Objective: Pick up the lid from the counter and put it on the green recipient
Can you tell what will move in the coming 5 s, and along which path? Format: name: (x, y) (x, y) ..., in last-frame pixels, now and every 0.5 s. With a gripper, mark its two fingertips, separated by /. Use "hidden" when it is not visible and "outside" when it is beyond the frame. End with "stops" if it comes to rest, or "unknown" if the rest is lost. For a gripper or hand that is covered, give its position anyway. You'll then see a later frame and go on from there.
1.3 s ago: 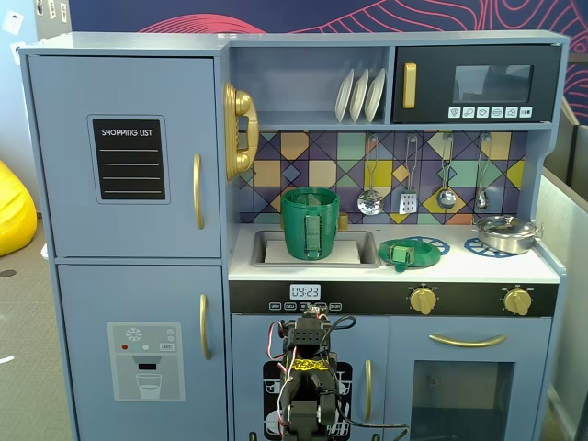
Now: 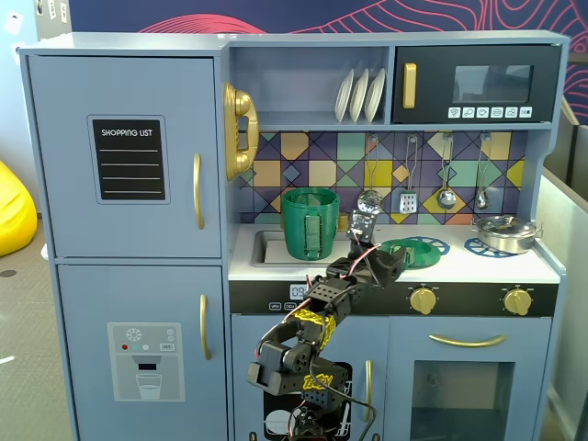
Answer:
green lid: (410, 254) (410, 254) (409, 252) (400, 230) (362, 192) (320, 184) (315, 190) (312, 194) stops
black robot gripper: (379, 253)/(404, 249) (391, 252)/(416, 251) (395, 252)/(413, 251) (391, 232)/(405, 232) (354, 195)/(370, 195) (313, 187)/(329, 187) (309, 191)/(326, 191) (306, 195)/(324, 195) (304, 196)/(328, 194) (303, 191)/(329, 188) (307, 262)/(322, 262)

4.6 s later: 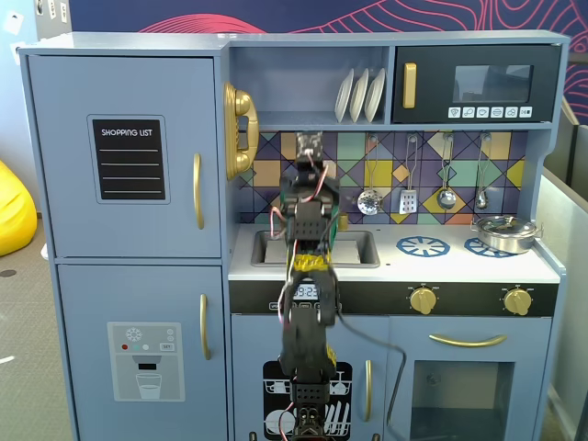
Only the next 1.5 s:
black robot gripper: (302, 190)/(328, 187) (308, 280)/(321, 280) (309, 318)/(317, 318) (310, 318)/(317, 318)

